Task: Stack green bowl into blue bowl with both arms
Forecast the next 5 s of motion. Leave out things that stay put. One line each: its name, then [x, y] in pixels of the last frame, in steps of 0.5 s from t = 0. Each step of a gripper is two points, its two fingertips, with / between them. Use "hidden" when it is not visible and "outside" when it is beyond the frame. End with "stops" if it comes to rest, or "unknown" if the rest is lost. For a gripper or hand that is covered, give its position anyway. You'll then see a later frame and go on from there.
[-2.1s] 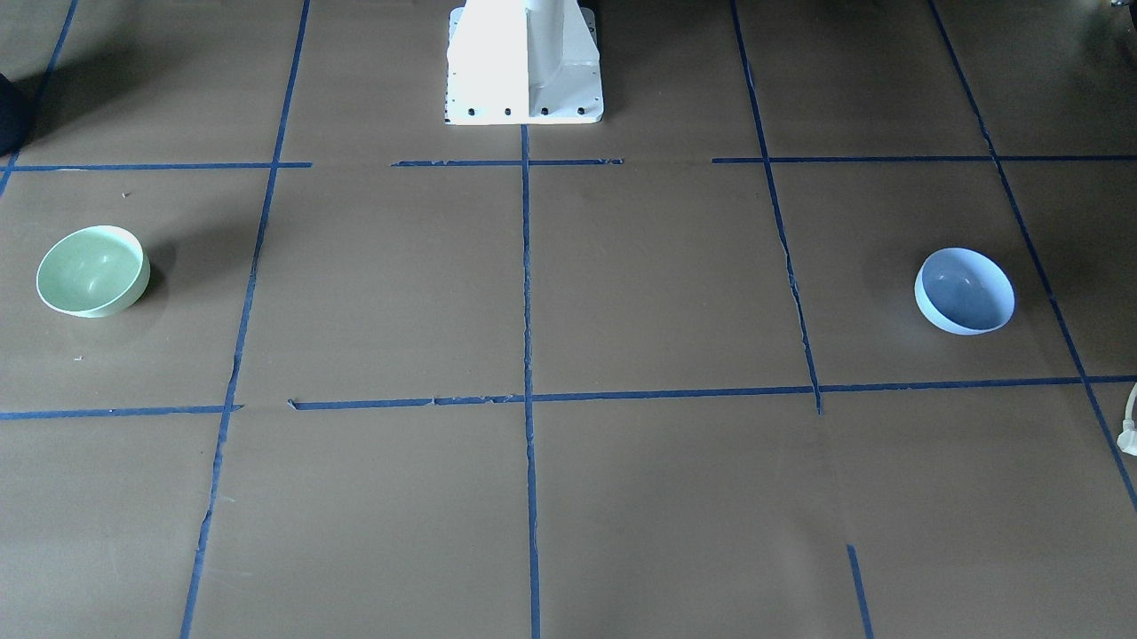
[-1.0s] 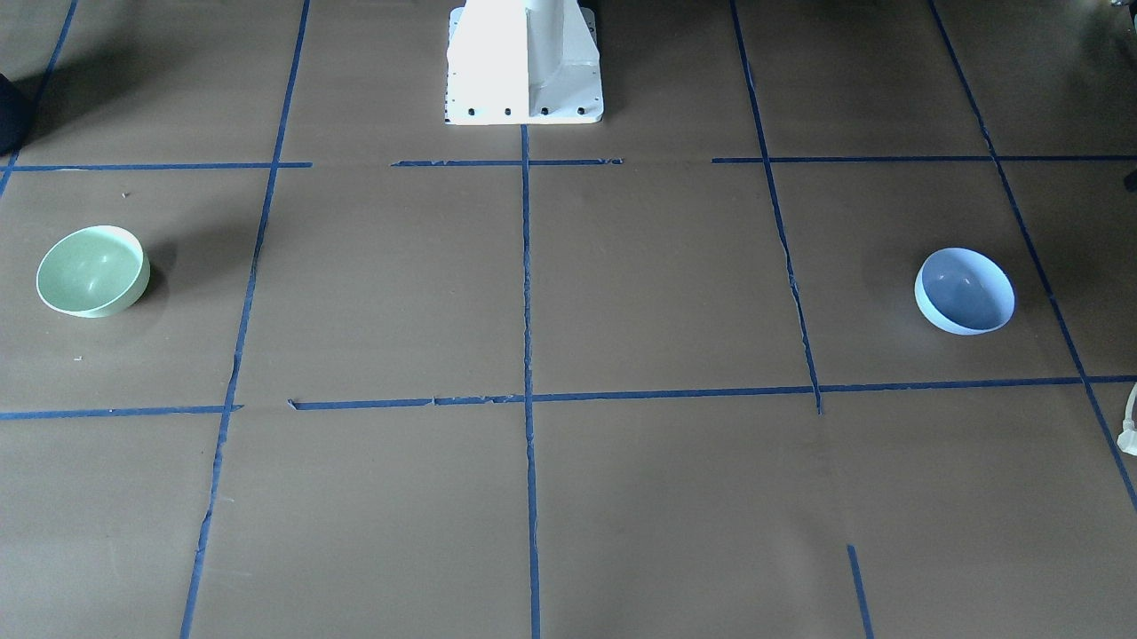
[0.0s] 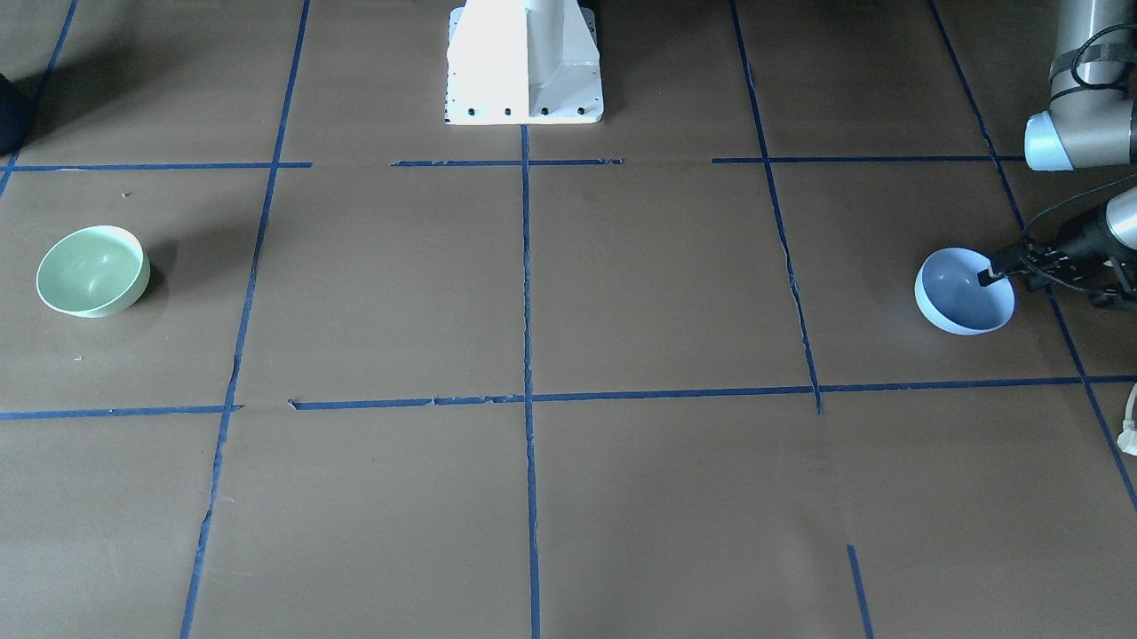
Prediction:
blue bowl: [965, 291] [935, 299] [712, 284] [559, 272] [542, 267] [525, 263] stops
green bowl: [92, 272] [92, 272] [92, 272] [92, 272] [92, 272] [92, 272] [92, 272] [92, 272] [191, 267] [362, 259] [490, 254]
robot's left gripper: [1027, 290]/[979, 284] [969, 304]/[960, 303] [758, 313]/[755, 312] [558, 270]/[555, 270] [555, 267]/[552, 267] [575, 272]/[547, 269] [606, 284]/[557, 279] [608, 284]/[558, 279] [607, 283]/[557, 277] [638, 275]/[584, 265] [687, 280]/[629, 269]
robot's right gripper: outside outside outside outside outside outside [63, 274]/[1, 290] [93, 289]/[49, 298] [99, 289]/[95, 290] [284, 281]/[281, 281] [493, 267]/[490, 266]

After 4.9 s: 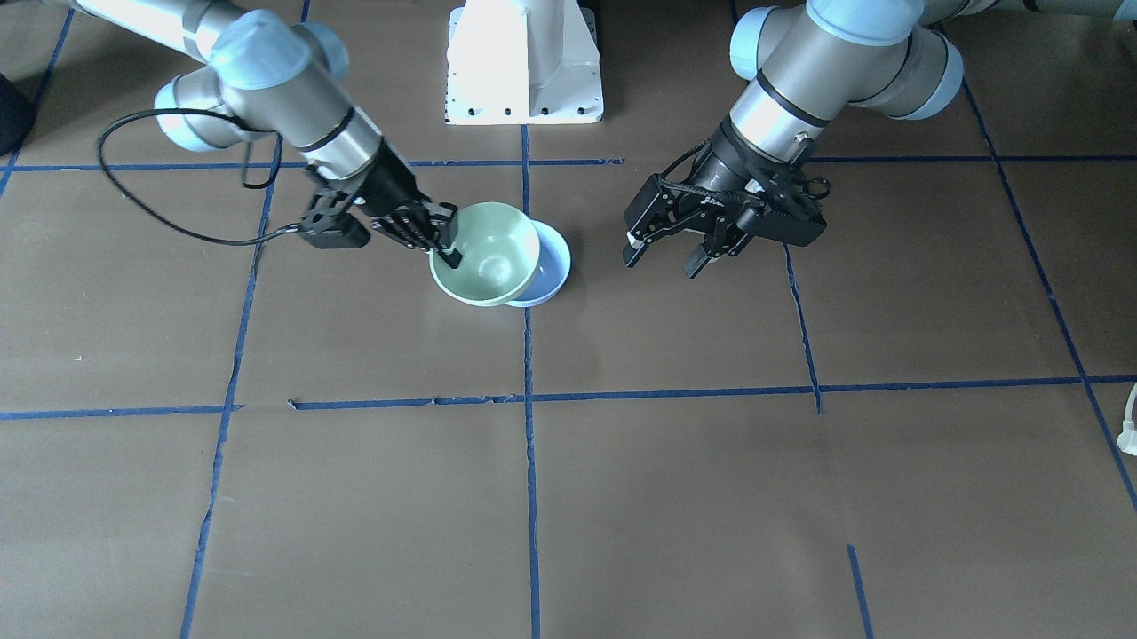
green bowl: [485, 254] [503, 253] [521, 252] stops
robot's left gripper: [681, 278]/[624, 266] [687, 283]/[630, 272] [686, 282]/[627, 271] [686, 282]/[627, 271] [686, 283]/[628, 272] [694, 286]/[635, 275] [821, 306]/[758, 290] [1112, 300]/[1031, 279] outside/[1126, 186] outside/[1105, 151] outside/[1109, 154]
robot's right gripper: [461, 270]/[457, 270] [516, 269]/[512, 269] [511, 265]/[508, 264] [497, 260]/[493, 259] [508, 242]/[480, 240] [357, 223]/[306, 217] [87, 288]/[21, 288] outside outside outside outside

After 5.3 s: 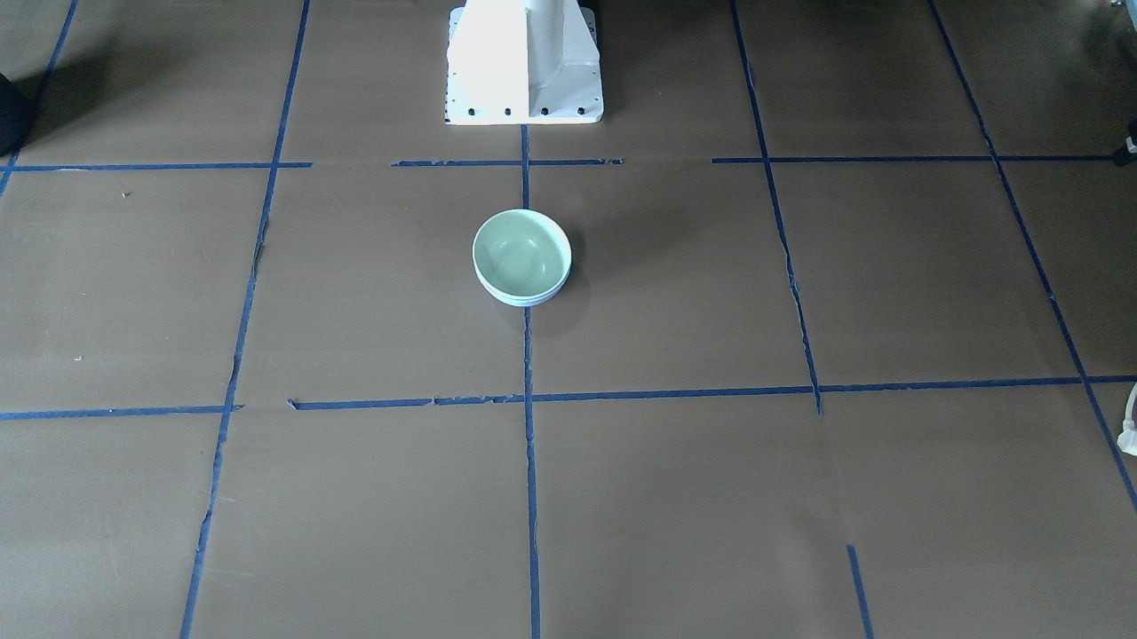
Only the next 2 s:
robot's left gripper: outside/[1116, 165] outside/[1121, 168] outside/[1120, 168] outside/[1133, 170] outside

